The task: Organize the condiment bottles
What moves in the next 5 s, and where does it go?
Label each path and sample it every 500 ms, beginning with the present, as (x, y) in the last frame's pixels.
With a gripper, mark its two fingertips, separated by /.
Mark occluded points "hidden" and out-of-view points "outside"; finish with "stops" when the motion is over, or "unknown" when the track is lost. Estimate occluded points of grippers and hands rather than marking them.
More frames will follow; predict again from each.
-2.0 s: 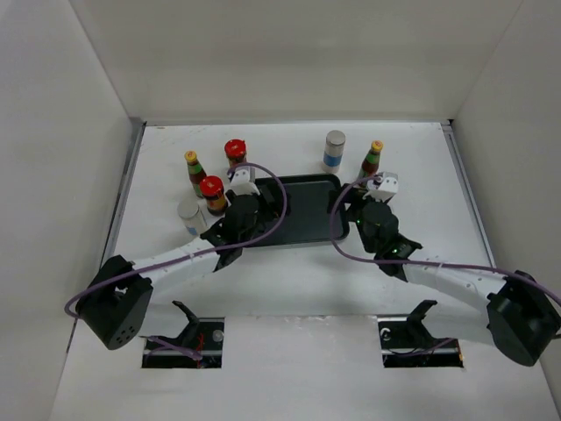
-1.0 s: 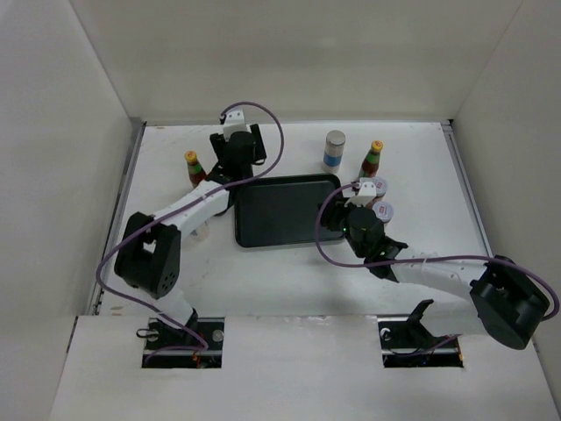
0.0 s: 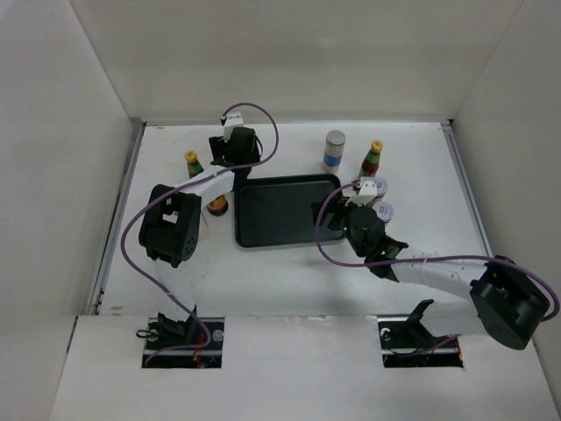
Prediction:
robot's left gripper: (223, 157)/(247, 152) (235, 148)/(257, 146) (244, 158)/(268, 157) (244, 179)/(267, 178) (232, 166)/(264, 161) (200, 185)/(231, 174) (195, 194)/(223, 183) (205, 191)/(226, 184) (217, 182)/(241, 177) (238, 200)/(261, 198) (239, 199)/(268, 196)

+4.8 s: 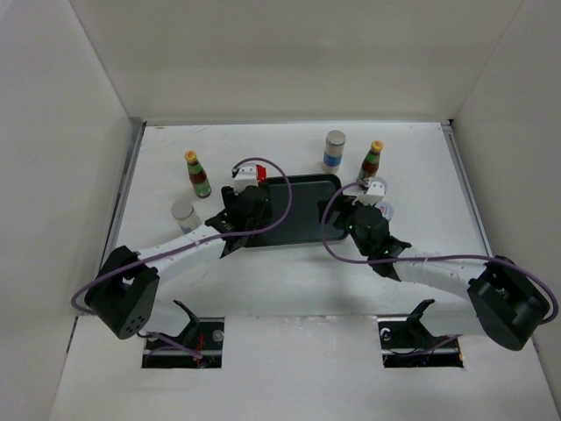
yellow-capped sauce bottle: (197, 175) (197, 175) hidden hidden hidden (214, 165) (255, 143) (273, 163) (283, 180) stops
robot's left gripper: (241, 203)/(263, 201) (226, 181)/(257, 174) (184, 157)/(209, 145) (185, 155)/(205, 146) (188, 153)/(199, 149) (195, 149)/(205, 145) (241, 117)/(253, 115) (280, 143)/(291, 143) (277, 155)/(289, 156) (260, 147)/(293, 147) (183, 188)/(217, 174)

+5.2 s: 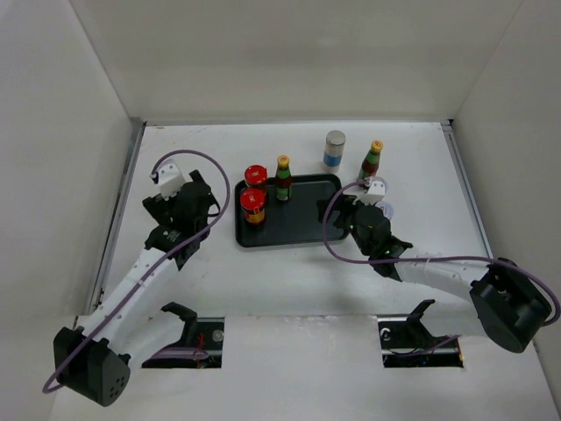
robot's left gripper: (166, 207)/(198, 189) (171, 218)/(198, 202) (179, 207)/(199, 197) (233, 164)/(257, 161) (280, 188)/(302, 191) (274, 201)/(295, 203) (269, 194)/(302, 196) (242, 183)/(250, 182) (198, 211)/(207, 204) stops
robot's right gripper: (318, 201)/(343, 203) (317, 201)/(342, 203) (318, 201)/(343, 203) (320, 200)/(344, 202) (336, 196)/(349, 198) (339, 195)/(352, 198) (339, 197)/(350, 199) (333, 176)/(337, 177) (324, 133)/(351, 137) (329, 141)/(356, 143) (328, 140)/(346, 141)

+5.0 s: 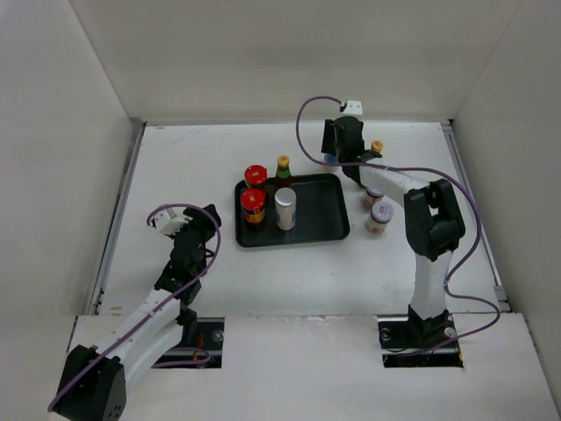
white shaker with blue label: (333, 150) (325, 153) (307, 177) (302, 180) stops
yellow-capped sauce bottle: (370, 165) (370, 165) (370, 165) (370, 165) (370, 165) (370, 164) (371, 160) (345, 169) (332, 177) stops
robot's right gripper: (328, 140)/(346, 141) (322, 143)/(341, 143) (300, 168)/(318, 166) (293, 166)/(320, 162) (370, 128)/(395, 135) (370, 144)/(382, 146) (373, 138)/(384, 139) (343, 141)/(354, 143) (330, 154)/(344, 155) (333, 156)/(351, 158) (368, 183)/(395, 193)

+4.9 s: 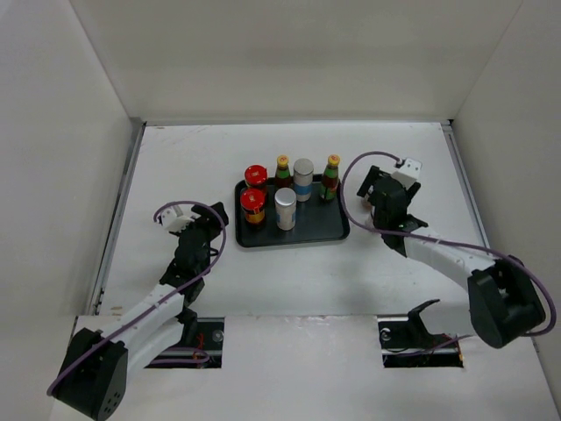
small white-lidded jar: (374, 193) hidden hidden (332, 211) (316, 207) (311, 204) stops
small white-lidded jar: (379, 218) (379, 218) (379, 218) (379, 218) (379, 218) (379, 218) (379, 218) hidden (334, 212) stops
robot's right gripper: (369, 180)/(395, 189) (367, 181)/(389, 189) (372, 169)/(392, 176) (336, 189)/(358, 191) (306, 197)/(326, 196) (314, 182)/(332, 183) (373, 195)/(400, 207) (370, 207)/(390, 214) (328, 199)/(350, 200) (323, 201)/(345, 202) (322, 190)/(350, 194)

